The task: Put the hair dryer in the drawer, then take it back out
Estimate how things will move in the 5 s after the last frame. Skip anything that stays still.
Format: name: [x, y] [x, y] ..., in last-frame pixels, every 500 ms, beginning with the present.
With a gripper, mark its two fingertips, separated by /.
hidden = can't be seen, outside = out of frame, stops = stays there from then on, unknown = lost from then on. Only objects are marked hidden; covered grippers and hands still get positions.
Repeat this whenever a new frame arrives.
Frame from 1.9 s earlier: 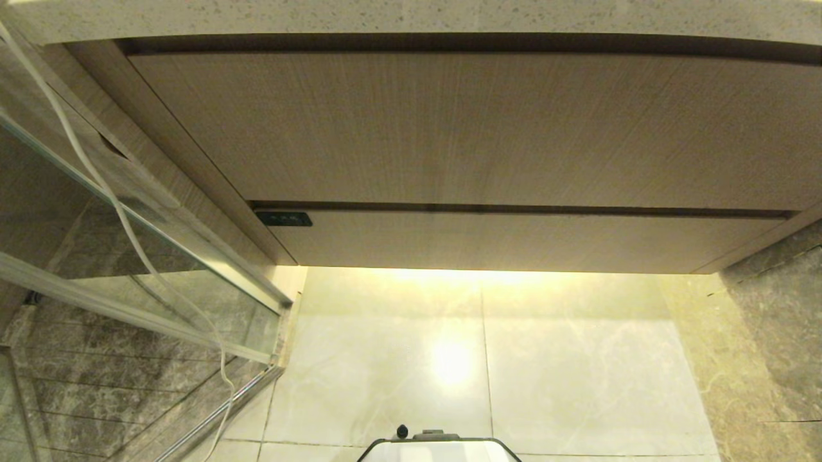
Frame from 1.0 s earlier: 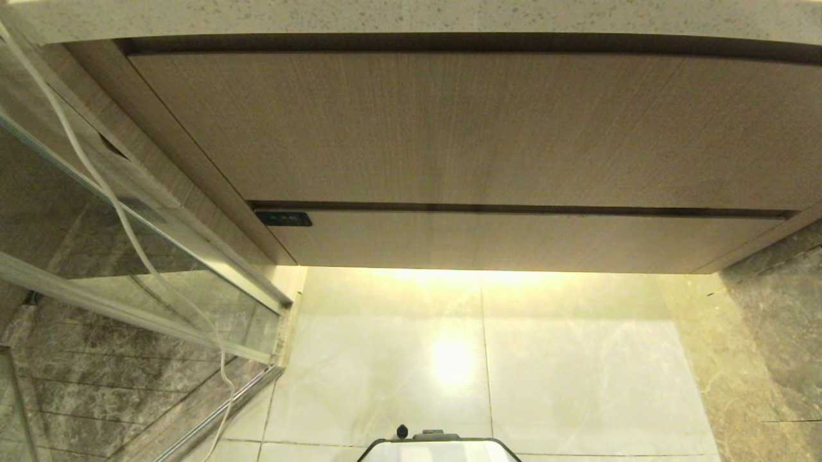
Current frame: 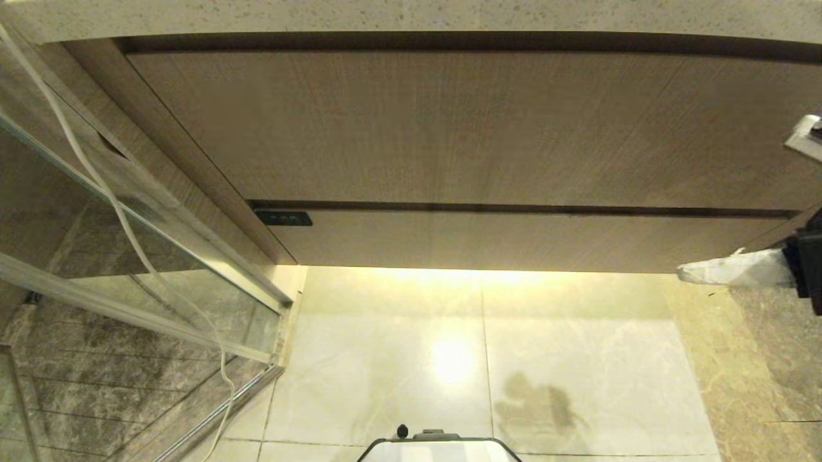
robot's right gripper: [675, 271]/[676, 271] [645, 291]/[663, 279] [627, 358]/[649, 320] [623, 364]/[648, 321] [617, 361]/[641, 314] [557, 290]/[570, 236] [539, 276]/[555, 223] [559, 285]/[573, 230] [568, 276]/[584, 221] [566, 268]/[584, 214] [565, 267]/[582, 214]

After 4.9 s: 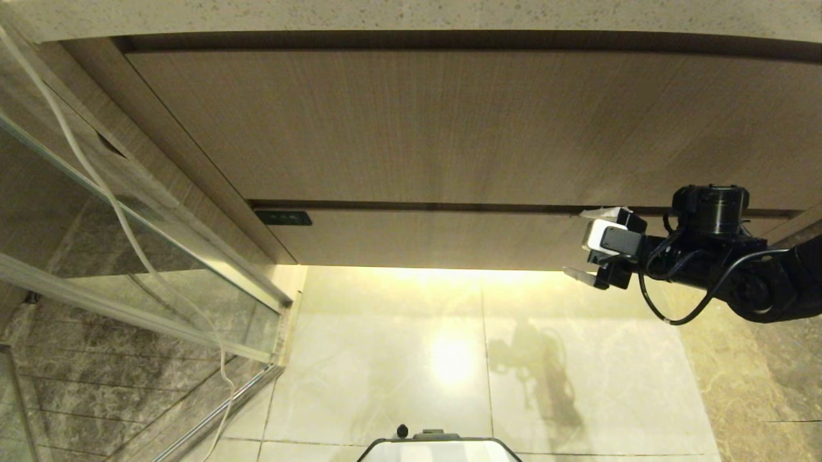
robot's right gripper: [565, 269]/[583, 215] [559, 271]/[575, 220] [557, 267]/[574, 216] [562, 266]/[580, 215] [568, 266]/[587, 214] [566, 265]/[585, 213] [563, 266]/[582, 215] [558, 260]/[578, 212] [558, 261]/[578, 213] [564, 281]/[579, 233] [569, 297]/[582, 248]

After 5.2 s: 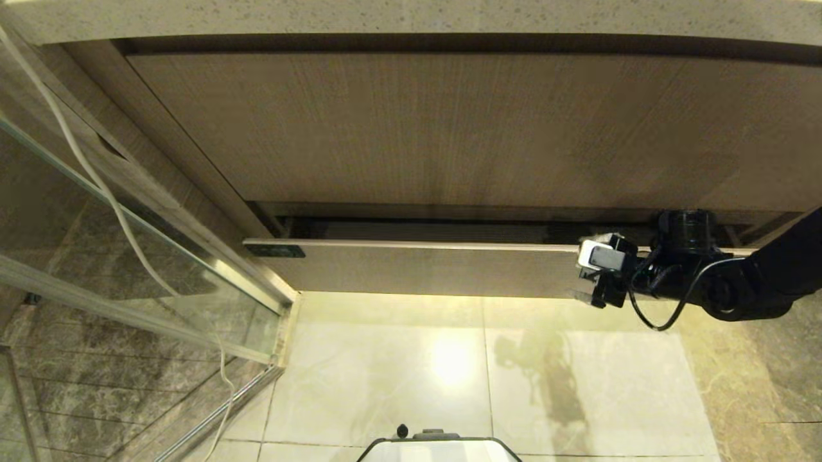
light wooden drawer: [506, 254] [506, 263] [506, 268] [506, 272] [507, 276] [506, 274] [508, 295] [510, 324] [510, 331] stops
robot's right gripper: [571, 306]/[583, 257] [573, 307]/[585, 258] [584, 323]/[594, 271] [594, 321]/[606, 268] [596, 316]/[604, 274] [600, 301]/[604, 284] [661, 321]/[661, 319] [684, 339]/[684, 337] [714, 346]/[716, 345] [753, 341]/[755, 341] outside

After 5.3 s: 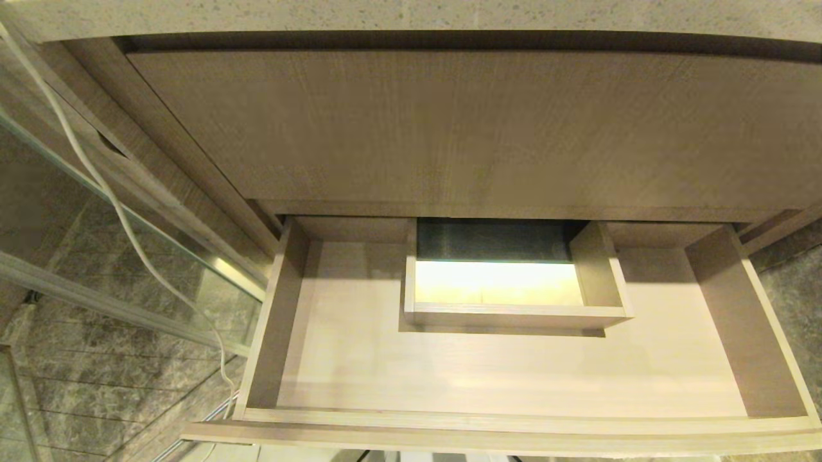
light wooden drawer: [510, 331] [510, 331] [510, 331] [510, 331] [510, 331] [510, 331] [510, 331] [510, 331] [510, 331] [528, 351] [539, 364]

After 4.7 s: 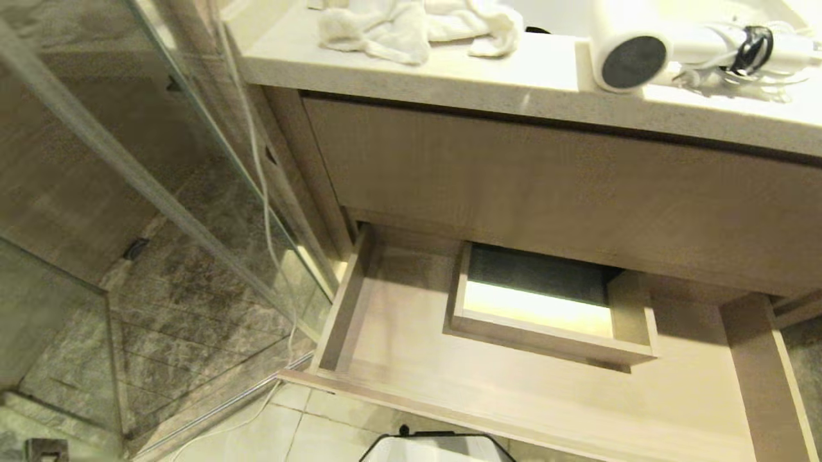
light wooden drawer: [536, 359] [541, 367] [537, 366] [519, 355] [506, 346] [506, 345] [504, 350] [499, 355] [495, 358] [494, 364] [493, 372]

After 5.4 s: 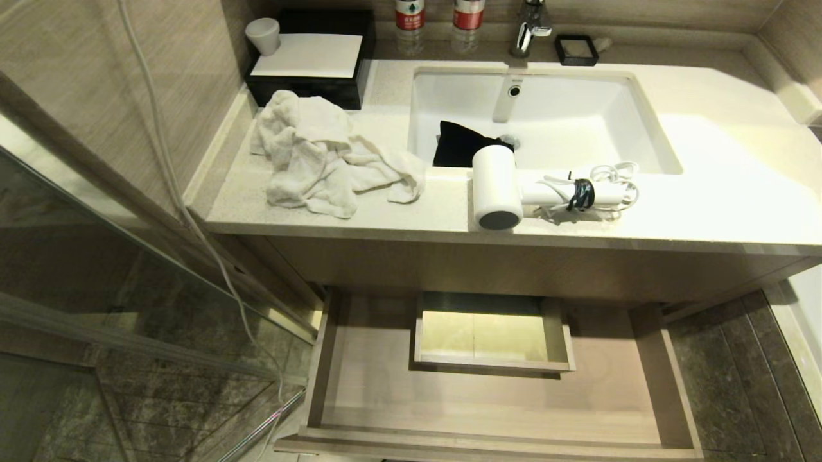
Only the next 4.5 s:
light wooden drawer: [492, 377] [496, 402] [500, 426] [503, 442] stops
robot's right gripper: outside outside outside outside outside outside outside outside [766, 323]/[765, 321] [725, 361]/[715, 318]

